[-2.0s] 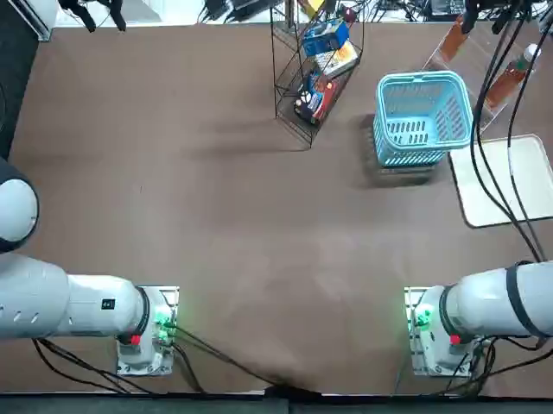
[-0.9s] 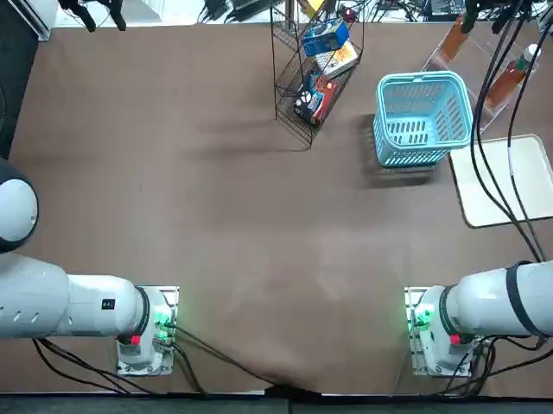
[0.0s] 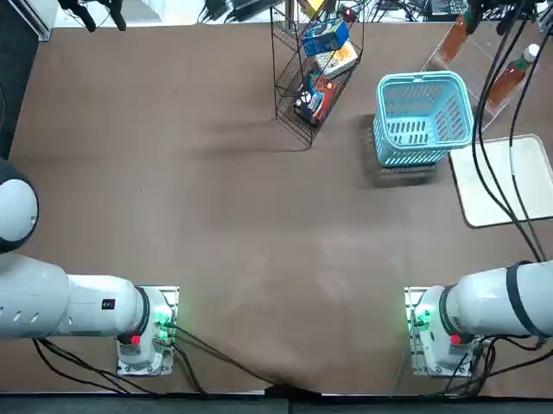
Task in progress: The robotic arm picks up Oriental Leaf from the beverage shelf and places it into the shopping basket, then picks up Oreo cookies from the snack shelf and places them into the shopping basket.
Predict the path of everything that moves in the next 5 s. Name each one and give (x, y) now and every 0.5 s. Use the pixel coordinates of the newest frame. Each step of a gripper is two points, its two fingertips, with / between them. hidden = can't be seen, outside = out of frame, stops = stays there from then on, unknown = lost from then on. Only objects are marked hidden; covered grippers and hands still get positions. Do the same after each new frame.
right gripper: (469, 34)/(499, 34) (511, 40)/(541, 38) (526, 35)/(547, 38) (542, 31)/(551, 38) (541, 34)/(551, 42) (534, 45)/(551, 54) (523, 59)/(547, 68) (518, 67)/(540, 75) (515, 70)/(536, 75) (513, 72)/(533, 75) (511, 74)/(529, 74)

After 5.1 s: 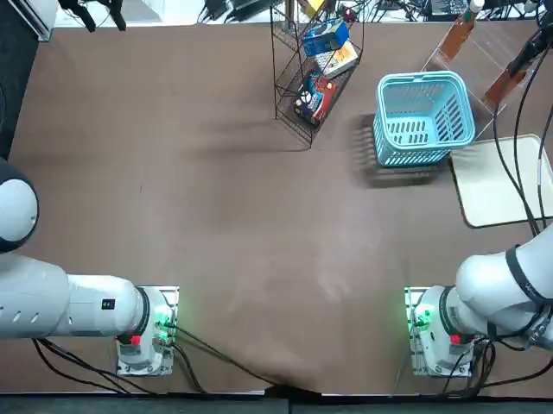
amber tea bottle with white cap: (512, 77) (512, 77) (512, 77) (514, 73) (525, 61) (523, 54) (501, 52) (472, 60) (456, 76) (445, 93) (435, 107)
right gripper: (511, 74)/(529, 74) (512, 74)/(526, 72) (512, 73)/(523, 70) (517, 69)/(527, 65) (531, 52)/(542, 49) (531, 41)/(543, 39) (508, 35)/(523, 35) (475, 43)/(491, 45) (456, 62)/(472, 63) (445, 82)/(461, 84) (434, 96)/(449, 98)

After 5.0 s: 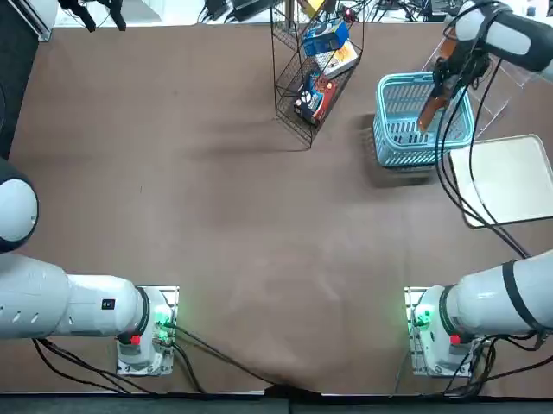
amber tea bottle with white cap: (435, 107) (425, 122) stops
right gripper: (434, 96)/(449, 98) (427, 109)/(442, 111) (427, 105)/(450, 108) (442, 76)/(469, 78) (454, 56)/(483, 57) (446, 48)/(476, 47) (426, 47)/(453, 44) (413, 44)/(436, 34) (403, 41)/(423, 29) (394, 39)/(410, 25) (384, 39)/(397, 21)

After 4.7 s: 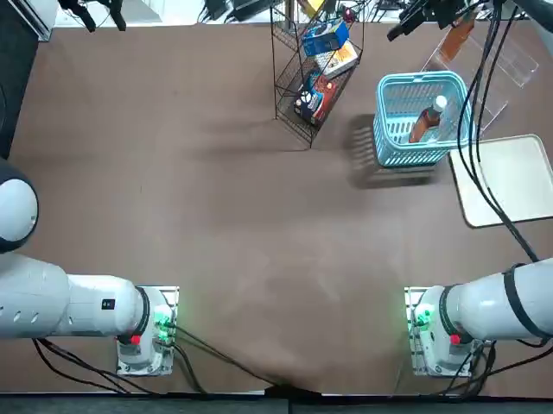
right gripper: (389, 39)/(404, 22) (379, 39)/(390, 19) (377, 41)/(385, 19) (370, 45)/(380, 23) (364, 47)/(374, 26) (359, 51)/(370, 31) (353, 53)/(365, 33) (348, 49)/(359, 29) (344, 42)/(356, 23) (340, 40)/(350, 20) (336, 39)/(347, 20)

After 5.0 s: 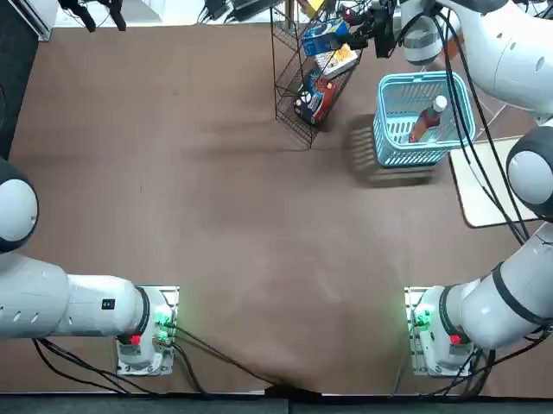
blue Oreo cookie box: (326, 37) (326, 37) (326, 37) (326, 37) (326, 37) (326, 36) (326, 36) (326, 35) (326, 35) (325, 33) (327, 26)
right gripper: (336, 39)/(347, 20) (334, 43)/(344, 22) (332, 43)/(342, 22) (331, 43)/(341, 22) (329, 40)/(338, 22) (328, 40)/(337, 24) (328, 40)/(335, 26) (328, 38)/(334, 26) (328, 38)/(334, 26) (329, 36)/(335, 24) (330, 28)/(336, 16)

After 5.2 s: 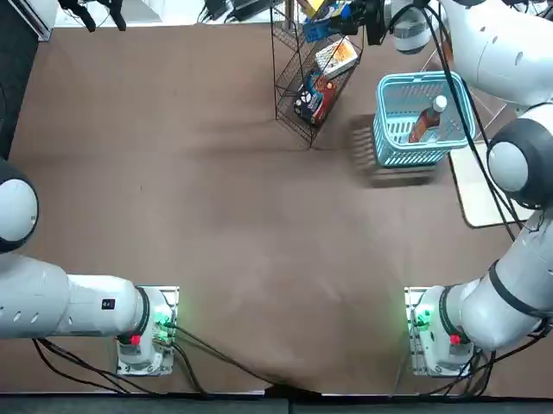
blue Oreo cookie box: (327, 23) (328, 17) (332, 16) (344, 21) (359, 25) (387, 29) (416, 38) (442, 43) (448, 47) (455, 54) (450, 66)
right gripper: (330, 25)/(336, 13) (330, 19)/(336, 7) (335, 18)/(341, 6) (347, 23)/(354, 10) (364, 28)/(370, 14) (396, 32)/(400, 17) (429, 37)/(428, 22) (455, 37)/(451, 24) (457, 37)/(460, 28) (455, 42)/(469, 40) (447, 53)/(467, 52)

